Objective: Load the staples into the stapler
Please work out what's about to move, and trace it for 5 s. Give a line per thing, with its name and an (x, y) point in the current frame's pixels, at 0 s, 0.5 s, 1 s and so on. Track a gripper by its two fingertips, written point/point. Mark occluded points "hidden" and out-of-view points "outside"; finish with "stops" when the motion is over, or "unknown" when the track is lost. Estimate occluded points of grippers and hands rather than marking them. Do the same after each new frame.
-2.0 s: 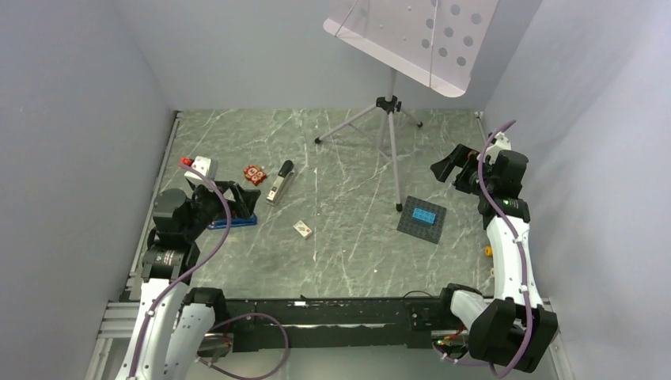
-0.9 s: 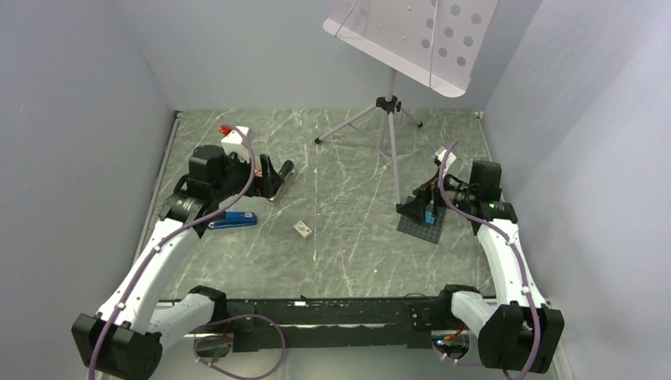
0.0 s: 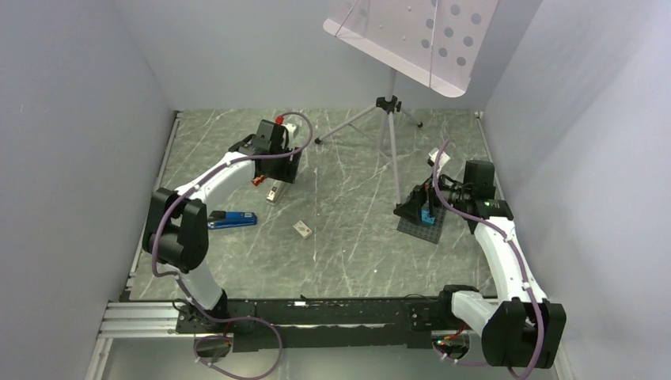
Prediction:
robot's left gripper: (273, 173)/(294, 178) (277, 190)/(297, 198) (217, 195)/(247, 193) (207, 199)/(239, 198) (206, 199)/(238, 197) (217, 196)/(248, 199) (217, 194)/(248, 199) (196, 195)/(230, 195) (213, 193)/(245, 199) (266, 220)/(282, 222) (291, 234)/(295, 234)
robot's right gripper: (395, 210)/(410, 194) (385, 219)/(398, 201) (312, 230)/(327, 208) (298, 236)/(314, 216) (301, 235)/(310, 222) (322, 237)/(325, 224) (311, 236)/(316, 215) (305, 235)/(308, 225) (321, 236)/(320, 229) (339, 242)/(336, 233) (342, 248)/(336, 231)

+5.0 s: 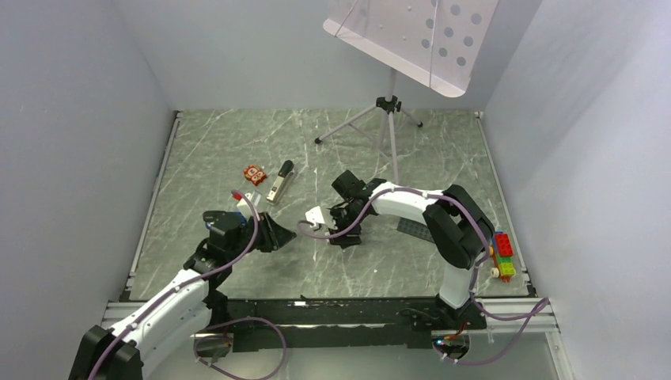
robot's left gripper: (291, 234)/(295, 233) (296, 240)/(296, 240) (306, 239)/(306, 239) (312, 242)/(312, 242) (313, 240)/(313, 240) (313, 240)/(313, 240) (315, 242)/(315, 242) (315, 242)/(316, 242) (316, 242)/(317, 242) (320, 246)/(320, 245) (320, 246)/(321, 246)
robot's right gripper: (342, 248)/(336, 231) (333, 243)/(331, 234) (331, 244)/(328, 236) (326, 243)/(324, 235) (323, 245)/(321, 236) (323, 245)/(321, 237) (323, 246)/(320, 237) (323, 247)/(321, 239) (324, 247)/(322, 238) stops

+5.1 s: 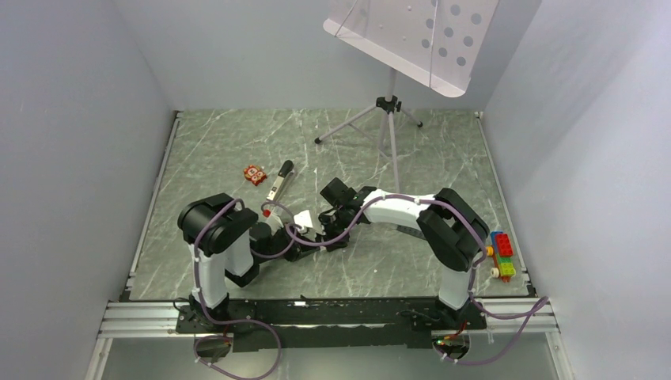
robot's left gripper: (321, 246)/(322, 246) (323, 245)/(324, 244) (315, 255)/(318, 251) (308, 228)/(320, 230) (296, 231)/(314, 246) (311, 233)/(323, 255) (318, 230)/(326, 253) (326, 230)/(330, 247) stops
robot's right gripper: (327, 251)/(325, 243) (322, 252)/(319, 242) (327, 248)/(323, 224) (336, 231)/(339, 202) (347, 215)/(355, 211) (342, 228)/(349, 226) (342, 226)/(349, 224) (342, 230)/(347, 229) (341, 237)/(347, 235) stops

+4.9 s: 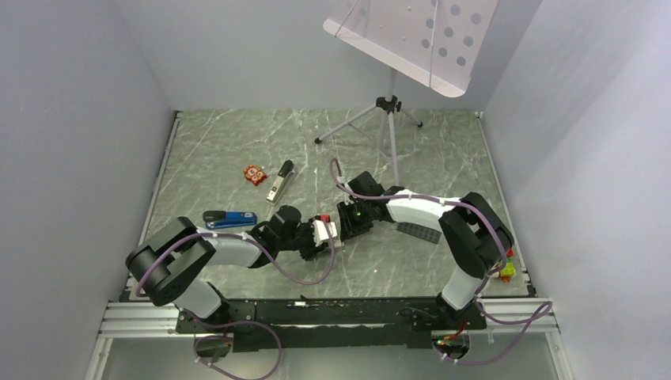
robot's right gripper: (341, 239)/(346, 237) (341, 239)/(345, 237) (341, 239)/(344, 238) (342, 237)/(343, 237) (343, 235)/(343, 235) (344, 233)/(344, 233) (345, 230)/(345, 230) (345, 229)/(345, 229) stops

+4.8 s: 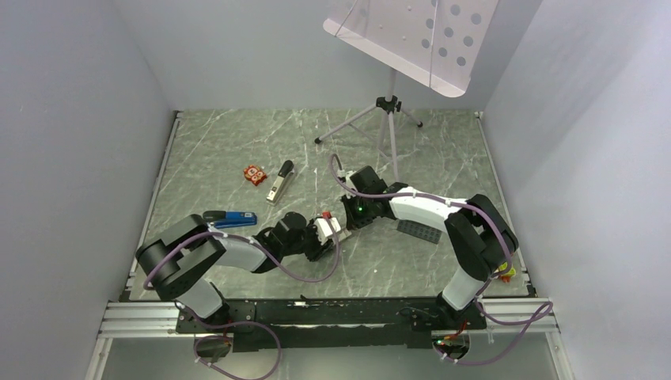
robot's left gripper: (329, 237)/(333, 248) (330, 232)/(340, 254) (334, 226)/(346, 252) (339, 228)/(347, 244) (336, 231)/(340, 239) (334, 234)/(338, 241) (331, 234)/(337, 244) (327, 229)/(339, 249) (337, 225)/(344, 239) (331, 232)/(338, 242) (328, 234)/(333, 242)

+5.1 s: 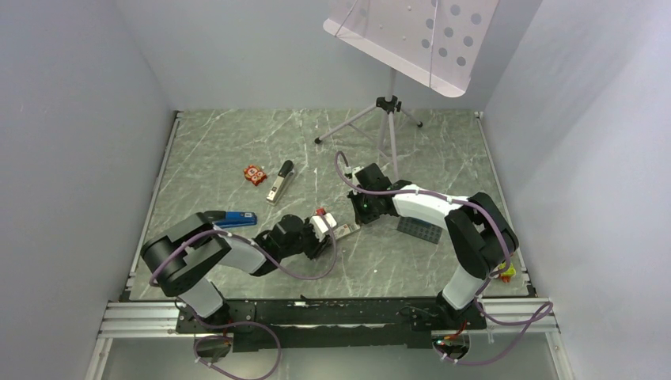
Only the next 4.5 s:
small white staple box: (343, 231) (342, 231) (341, 231) (341, 231) (341, 231) (340, 231) (326, 234) (330, 215) (334, 211) (338, 210)
inner tray of staples: (351, 228) (351, 228) (351, 228) (351, 228) (351, 228) (351, 228) (353, 224) (357, 220) (368, 211) (372, 208)
robot's left gripper: (326, 234)/(332, 243) (311, 236)/(323, 241) (324, 239)/(329, 235) (330, 235)/(333, 232) (333, 234)/(336, 232) (336, 232)/(336, 232) (322, 238)/(322, 238) (327, 217)/(327, 217) (330, 211)/(331, 211) (332, 213)/(335, 211)
robot's right gripper: (357, 221)/(357, 221) (357, 221)/(357, 221) (357, 222)/(357, 222) (357, 222)/(357, 222) (357, 222)/(357, 222) (357, 222)/(357, 222) (360, 220)/(360, 220) (367, 213)/(367, 213) (373, 206)/(373, 206) (378, 204)/(380, 203)

